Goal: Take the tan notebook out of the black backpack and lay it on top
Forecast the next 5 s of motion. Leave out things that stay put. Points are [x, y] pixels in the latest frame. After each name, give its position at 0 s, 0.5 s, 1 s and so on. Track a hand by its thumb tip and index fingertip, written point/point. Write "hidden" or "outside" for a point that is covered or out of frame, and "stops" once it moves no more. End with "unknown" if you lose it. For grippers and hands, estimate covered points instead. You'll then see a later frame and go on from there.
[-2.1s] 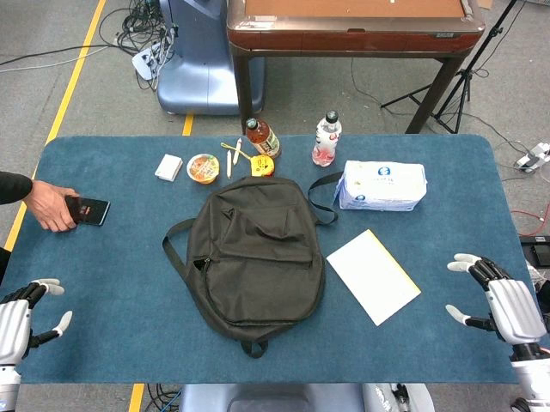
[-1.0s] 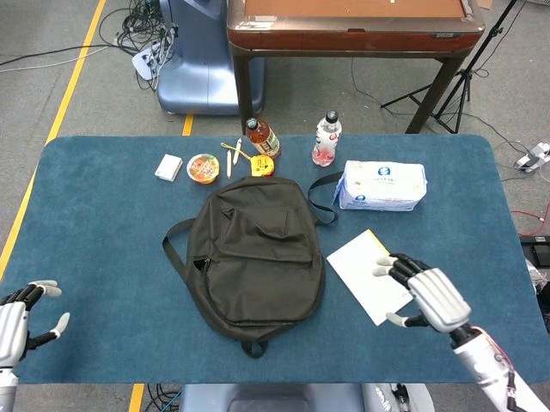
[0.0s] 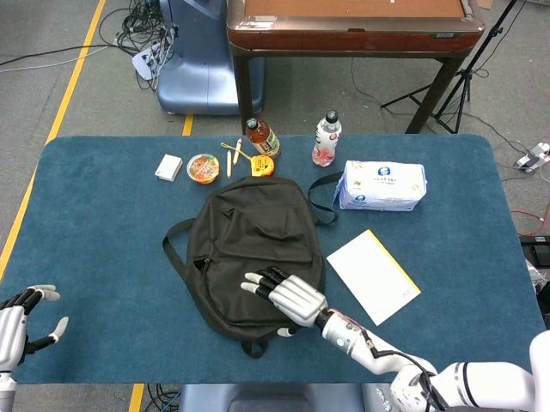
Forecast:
left robot hand: [67, 318]/[58, 297] [65, 320]/[57, 299] [64, 322]/[56, 300] [63, 323]/[55, 301] [62, 322]/[55, 301] [72, 312]/[66, 289] [107, 294]/[105, 274] [164, 297]/[165, 281] [209, 301]/[215, 285] [226, 297]/[240, 280] [232, 296]/[256, 278]
right robot hand: [278, 331]/[242, 285] [268, 320]/[234, 272] [266, 314]/[234, 266] [268, 315]/[235, 270] [263, 299]/[244, 273] [264, 277]/[255, 262] [267, 243]/[261, 230] [268, 221]/[263, 207] [267, 211]/[262, 197] [265, 209]/[260, 196] [263, 212]/[258, 199]

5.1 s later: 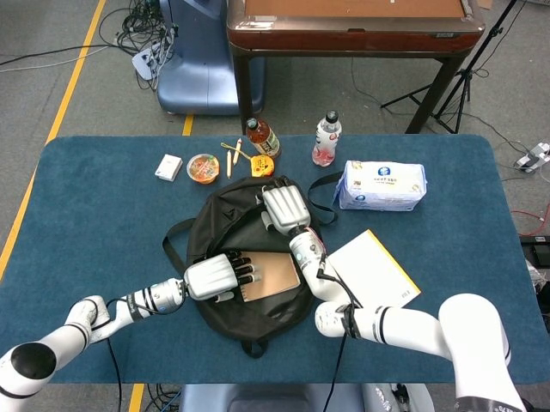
tan spiral notebook: [263, 267] [263, 267] [263, 267] [265, 267] [267, 265] [269, 264] [271, 262] [273, 259] [274, 260] [270, 266] [259, 271]
left robot hand: [234, 295]/[260, 277] [237, 294]/[266, 278] [241, 293]/[268, 275] [246, 292]/[273, 275] [249, 291]/[276, 274] [251, 291]/[280, 270] [255, 289]/[282, 266] [259, 284]/[277, 267] [261, 280]/[270, 268] [258, 281]/[265, 267] [248, 278]/[253, 266]
right robot hand: [263, 213]/[258, 200] [264, 212]/[259, 200] [266, 212]/[261, 200] [267, 212]/[261, 200] [268, 213]/[263, 201] [269, 214]/[264, 202] [271, 213]/[265, 201] [272, 213]/[267, 201] [273, 212]/[268, 201] [275, 213]/[270, 201] [276, 216]/[272, 204]

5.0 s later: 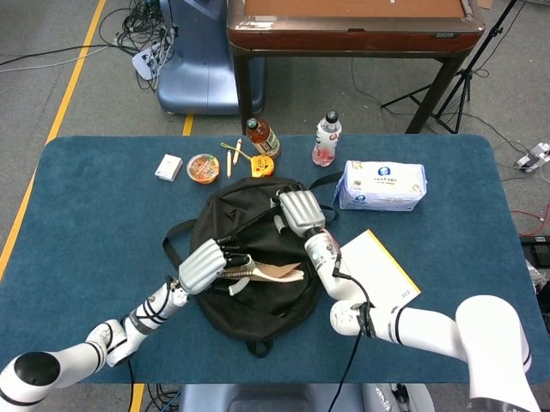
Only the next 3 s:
tan spiral notebook: [259, 271] [223, 264] [184, 260] [137, 250] [163, 239] [201, 253] [219, 266]
left robot hand: [248, 278]/[253, 266] [209, 264]/[211, 250] [165, 258]/[165, 240] [130, 241]/[126, 226] [165, 225]/[163, 210] [203, 247]/[210, 210] [183, 252]/[186, 200]
right robot hand: [276, 216]/[272, 204] [270, 243]/[260, 222] [284, 274]/[261, 222] [303, 287]/[278, 233] [343, 270]/[324, 210] [373, 260]/[362, 196] [396, 256]/[391, 194]

